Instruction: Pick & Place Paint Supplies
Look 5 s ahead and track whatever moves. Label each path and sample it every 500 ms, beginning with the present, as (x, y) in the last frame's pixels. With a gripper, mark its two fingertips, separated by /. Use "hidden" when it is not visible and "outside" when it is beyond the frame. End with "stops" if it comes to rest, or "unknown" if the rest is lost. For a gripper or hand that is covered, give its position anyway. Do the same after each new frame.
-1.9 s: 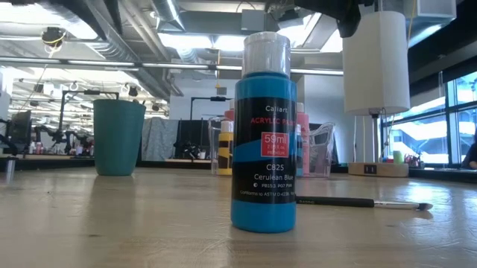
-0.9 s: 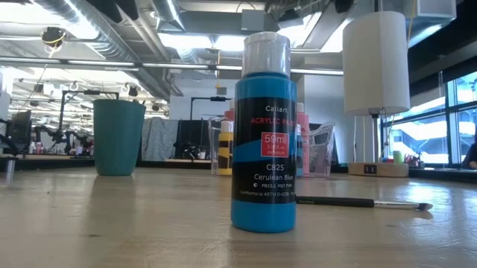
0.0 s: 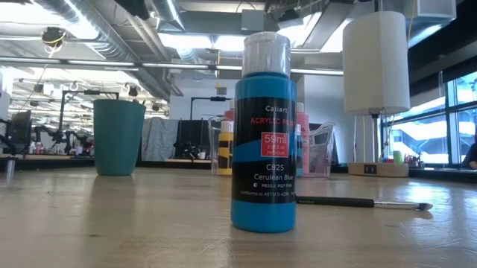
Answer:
robot's left gripper: (146, 19)/(136, 16) (151, 9)/outside outside (189, 22)/(178, 20) (193, 36)/(184, 35) (149, 23)/(133, 19) (107, 1)/outside (120, 32)/(97, 29) (122, 39)/(92, 26) (129, 26)/(94, 9) (129, 18)/outside

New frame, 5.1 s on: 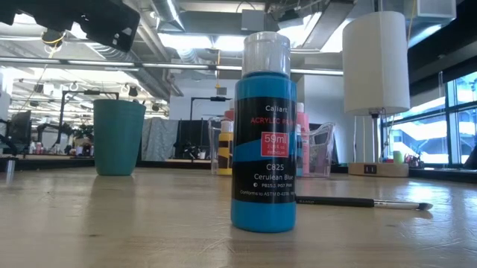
robot's left gripper: (129, 18)/outside (130, 18)/outside (130, 19)/outside (129, 20)/outside (129, 22)/(92, 3) (135, 25)/(100, 7) (141, 29)/(109, 13) (136, 28)/(101, 11) (133, 26)/(96, 9) stops

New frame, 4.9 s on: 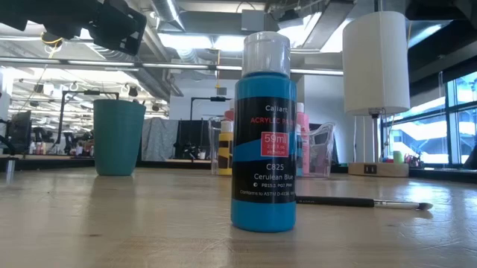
robot's left gripper: (133, 26)/(96, 8) (131, 30)/(94, 14) (133, 29)/(96, 11) (134, 24)/(98, 5) (132, 25)/(95, 6) (132, 25)/(95, 6) (124, 20)/outside stops

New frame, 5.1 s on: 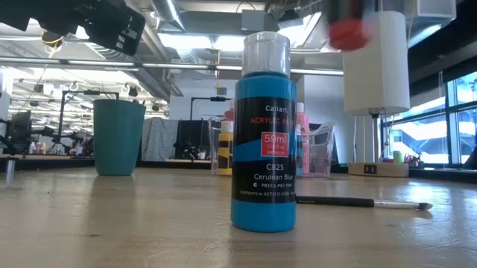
red paint bottle: (347, 12) (296, 33) (281, 37) (279, 37) (280, 37) (298, 39) (319, 42) (336, 44) (330, 43) (320, 42) (314, 57)
robot's right gripper: outside (291, 29)/(293, 40) (279, 33)/(277, 39) (278, 32)/(274, 37) (281, 27)/(277, 33) outside (338, 27)/(334, 34) (337, 41)/(334, 47) (337, 41)/(336, 46) (320, 38)/(319, 44) (311, 55)/(311, 59)

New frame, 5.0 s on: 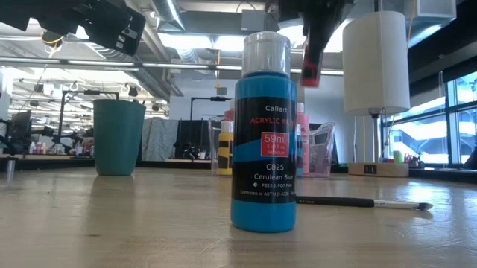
red paint bottle: (314, 57) (313, 94) (312, 113) (309, 119) (312, 145) (312, 145) (313, 146) (315, 150) (319, 152) stops
robot's right gripper: (311, 55)/(311, 59) (312, 96)/(313, 97) (311, 115)/(312, 115) (308, 121)/(310, 121) (312, 145)/(313, 145) (312, 146)/(313, 146) (312, 146)/(314, 146) (314, 145)/(317, 146) (322, 142)/(324, 143) (318, 109)/(323, 113) (328, 24)/(335, 44)

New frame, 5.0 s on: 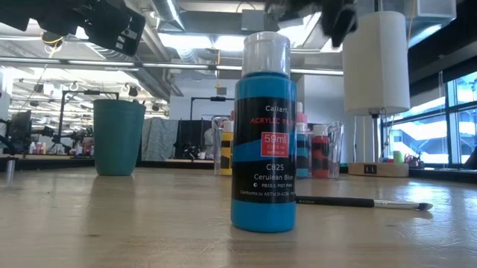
robot's left gripper: (125, 20)/outside (125, 20)/outside (125, 20)/outside (126, 19)/outside (142, 2)/outside outside outside (191, 14)/outside (217, 7)/outside (223, 3)/outside (222, 24)/(194, 7)
robot's right gripper: (328, 24)/(335, 44) outside outside outside outside outside outside outside outside outside outside

